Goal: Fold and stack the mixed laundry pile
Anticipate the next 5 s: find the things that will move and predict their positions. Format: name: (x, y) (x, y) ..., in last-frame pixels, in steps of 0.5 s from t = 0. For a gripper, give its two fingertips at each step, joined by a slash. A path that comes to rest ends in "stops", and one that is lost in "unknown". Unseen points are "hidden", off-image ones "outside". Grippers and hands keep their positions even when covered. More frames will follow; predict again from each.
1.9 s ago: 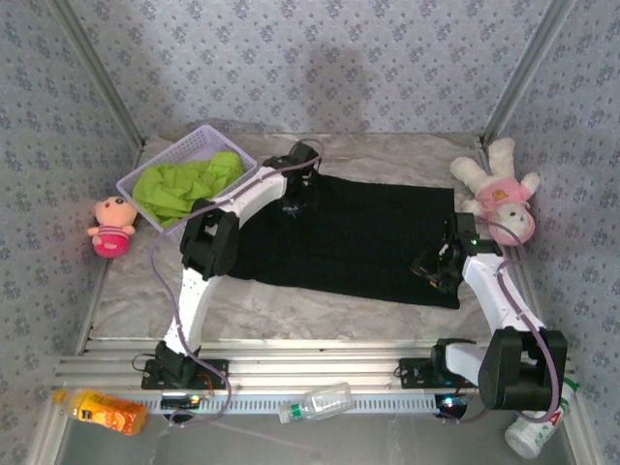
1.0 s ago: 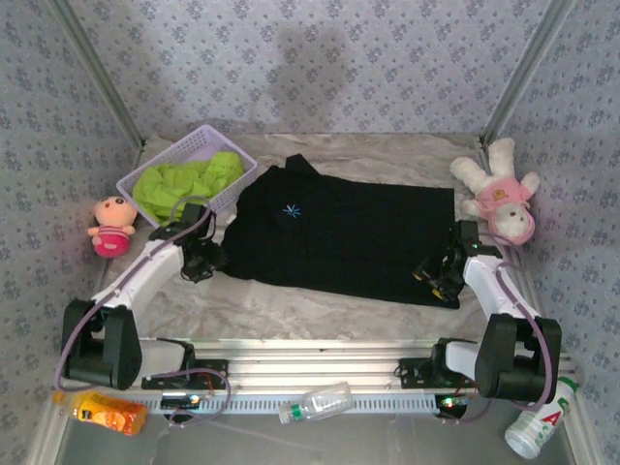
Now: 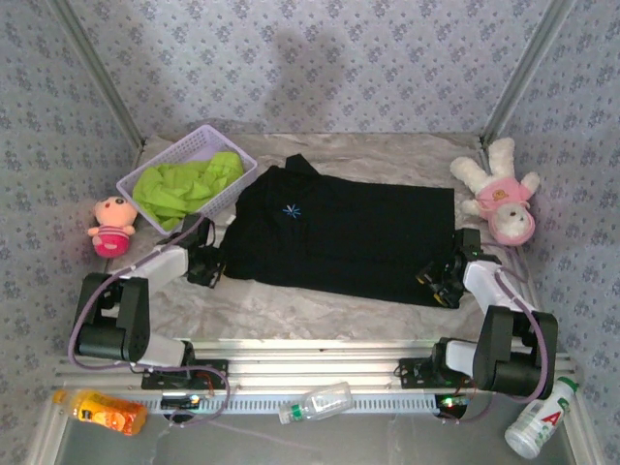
black t-shirt: (341, 235) (340, 236) (338, 236) (336, 241) (334, 247) (332, 253) stops
robot's left gripper: (221, 272)/(222, 271) (211, 269)/(211, 269) (204, 275)/(209, 264) (239, 248)/(239, 248) (232, 277)/(233, 277) (227, 280)/(235, 274) (257, 208)/(268, 200) (265, 199)/(275, 191) (268, 189)/(268, 189) (273, 206)/(274, 206) (272, 216)/(272, 216)
robot's right gripper: (422, 280)/(435, 294) (427, 280)/(438, 293) (432, 277)/(443, 290) (420, 266)/(432, 278) (423, 287)/(435, 299) (423, 283)/(436, 296) (425, 232)/(439, 244) (425, 212)/(438, 224) (426, 203)/(438, 215) (432, 188)/(444, 198) (423, 184)/(434, 192)

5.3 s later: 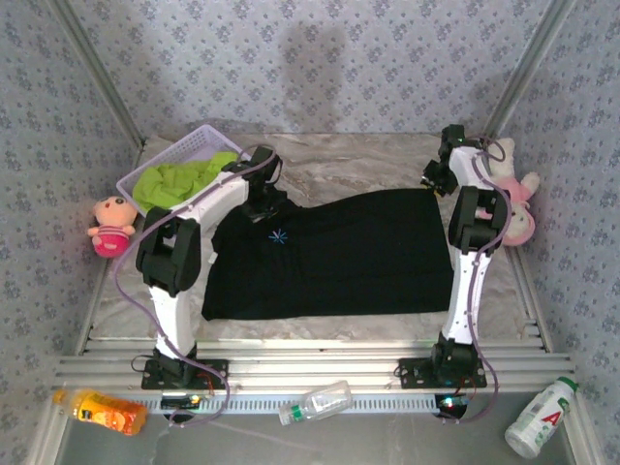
black t-shirt: (331, 257) (331, 258) (331, 267) (330, 274) stops
robot's left gripper: (270, 214)/(270, 214) (262, 214)/(263, 214) (253, 224)/(254, 224) (272, 269)/(273, 268) (252, 276)/(274, 263) (218, 248)/(234, 232) (219, 260)/(237, 246) (215, 260)/(230, 243) (220, 273)/(231, 263) (233, 268)/(233, 268) (219, 271)/(230, 264)
robot's right gripper: (427, 187)/(435, 192) (430, 190)/(430, 190) (441, 207)/(442, 207) (453, 246)/(453, 246) (450, 251)/(466, 263) (405, 243)/(421, 253) (326, 269)/(344, 271) (268, 281)/(286, 278) (283, 276)/(284, 276) (285, 268)/(285, 268) (287, 263)/(288, 263)

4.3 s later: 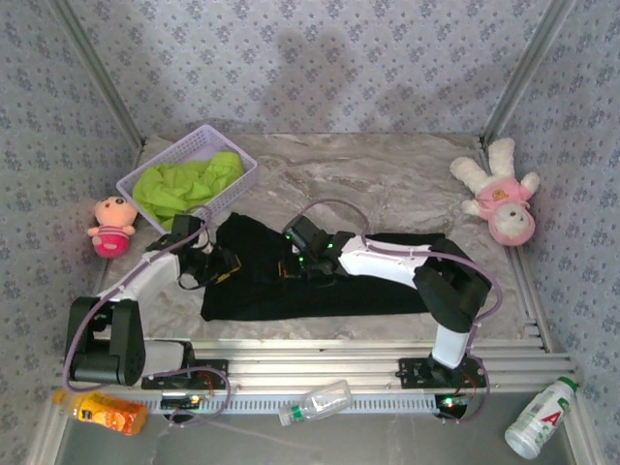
robot's left gripper: (229, 273)/(237, 267) (225, 266)/(228, 264) (224, 270)/(233, 263) (230, 273)/(234, 270) (225, 277)/(233, 273) (232, 259)/(233, 259) (225, 272)/(235, 266) (230, 272)/(237, 269) (233, 269)/(233, 269) (231, 262)/(232, 262) (225, 291)/(226, 291)
robot's right gripper: (284, 270)/(285, 270) (286, 265)/(286, 265) (289, 258)/(289, 258) (288, 258)/(288, 258) (288, 257)/(289, 257) (289, 256)/(289, 257) (289, 258)/(290, 258) (289, 258)/(290, 258) (291, 260)/(292, 261) (292, 259)/(292, 259) (298, 277)/(299, 278)

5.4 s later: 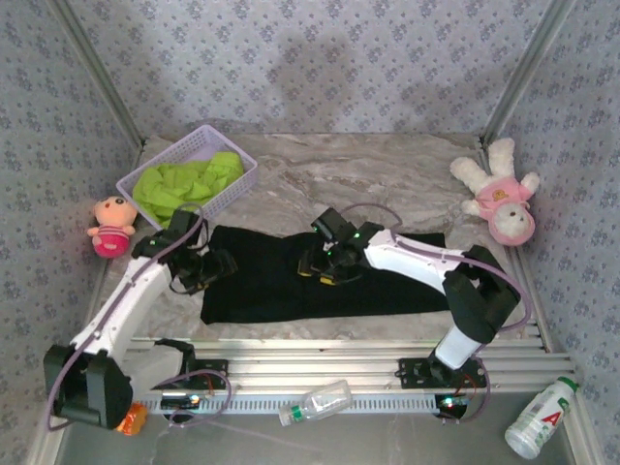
black t-shirt: (327, 277) (327, 277) (331, 276) (334, 274) (339, 272) (357, 260) (375, 249) (374, 251) (374, 251) (365, 248) (350, 244)
robot's left gripper: (208, 284)/(230, 271) (229, 250)/(236, 245) (220, 256)/(227, 252) (220, 246)/(237, 239) (257, 273)/(257, 273) (284, 253)/(284, 253) (318, 194)/(319, 193) (311, 179)/(326, 171) (320, 211)/(321, 211) (311, 205)/(311, 205) (316, 188)/(327, 181)
robot's right gripper: (305, 272)/(322, 278) (368, 233)/(379, 239) (406, 240)/(416, 246) (414, 238)/(424, 245) (379, 242)/(384, 244) (400, 247)/(405, 250) (388, 264)/(394, 268) (394, 234)/(400, 239) (394, 245)/(401, 249) (391, 255)/(397, 259) (365, 246)/(372, 251)

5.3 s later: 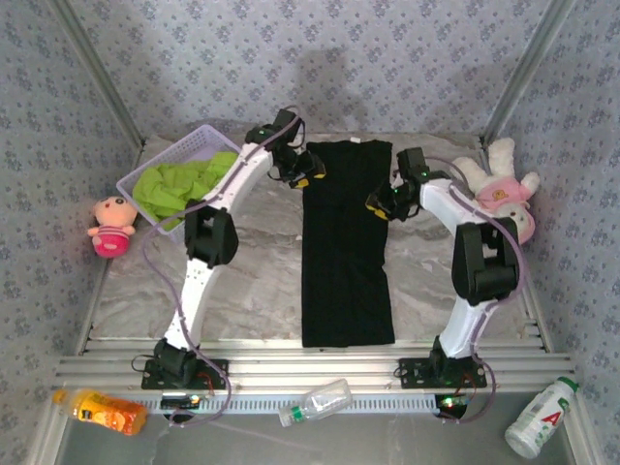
black t-shirt: (346, 244) (348, 236) (349, 232) (349, 232) (349, 232) (349, 232) (349, 232) (346, 218) (343, 204) (342, 196) (342, 192)
robot's left gripper: (308, 184)/(321, 177) (311, 271)/(324, 268) (300, 261)/(325, 258) (284, 256)/(317, 254) (284, 300)/(314, 304) (301, 317)/(321, 317) (313, 319)/(320, 319) (323, 310)/(324, 310) (310, 232)/(311, 232) (302, 202)/(303, 202) (296, 206)/(312, 200)
robot's right gripper: (369, 207)/(376, 212) (366, 198)/(373, 203) (366, 193)/(377, 202) (377, 257)/(397, 265) (388, 314)/(404, 321) (396, 323)/(401, 325) (390, 318)/(391, 319) (380, 300)/(380, 300) (383, 244)/(383, 244) (379, 202)/(379, 202) (369, 200)/(378, 208)

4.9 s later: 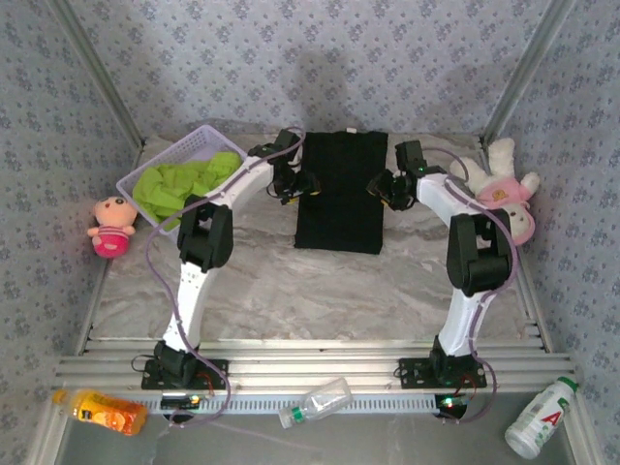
black t-shirt: (342, 192) (342, 192) (335, 220) (330, 233) (326, 240) (326, 240) (326, 240) (326, 240) (327, 240) (325, 239) (322, 237)
robot's left gripper: (297, 200)/(314, 193) (313, 217)/(318, 216) (304, 258)/(308, 258) (296, 284)/(303, 284) (300, 232)/(305, 232) (298, 261)/(307, 262) (291, 287)/(301, 286) (289, 292)/(299, 290) (289, 291)/(299, 290) (275, 287)/(292, 285) (271, 299)/(284, 295)
robot's right gripper: (372, 191)/(382, 199) (356, 221)/(362, 225) (360, 253)/(366, 257) (365, 276)/(369, 279) (357, 240)/(359, 241) (362, 246)/(373, 251) (365, 295)/(380, 302) (359, 295)/(371, 300) (367, 300)/(376, 303) (364, 298)/(364, 298) (361, 296)/(361, 296)

